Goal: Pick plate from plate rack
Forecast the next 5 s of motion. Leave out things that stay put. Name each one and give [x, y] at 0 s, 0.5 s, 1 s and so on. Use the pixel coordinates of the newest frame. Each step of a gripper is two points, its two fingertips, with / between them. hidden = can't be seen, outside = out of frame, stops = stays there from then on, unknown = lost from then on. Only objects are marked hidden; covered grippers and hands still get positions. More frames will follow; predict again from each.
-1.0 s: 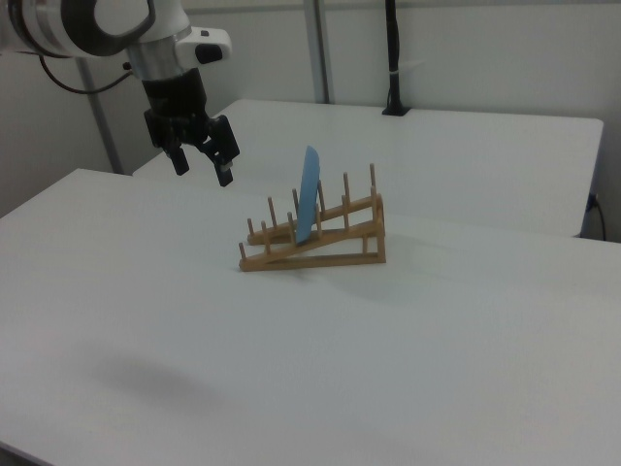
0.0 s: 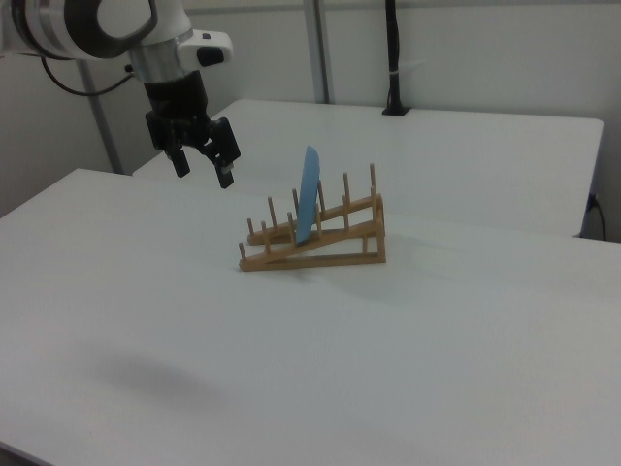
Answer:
blue plate: [309, 194] [309, 194] [309, 194] [309, 194] [309, 194] [309, 194] [307, 190] [305, 174] [319, 143] [276, 170] [210, 220]
gripper: [226, 185]/[186, 175] [226, 185]/[186, 175] [232, 183]/[187, 178] [282, 139]/[239, 138] [300, 146]/[266, 143] [313, 169]/[287, 167] [311, 175]/[299, 174] [309, 173]/[307, 173] [325, 142]/[322, 142] [315, 155]/[313, 154] [241, 204]/[239, 202]

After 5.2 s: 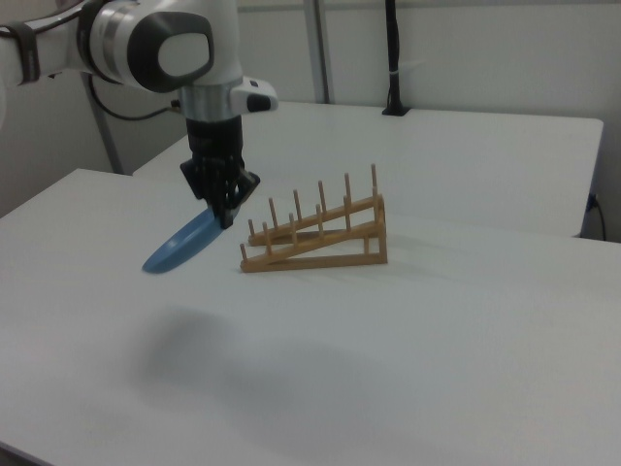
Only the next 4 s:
blue plate: [186, 239] [197, 270] [207, 302] [216, 322] [221, 325] [226, 329] stops
gripper: [227, 224]/[224, 223] [227, 280]/[223, 278] [249, 315]/[245, 314] [260, 328]/[257, 327] [271, 334]/[245, 322] [286, 316]/[243, 295] [254, 225]/[216, 196] [225, 191]/[191, 164] [238, 182]/[196, 170]

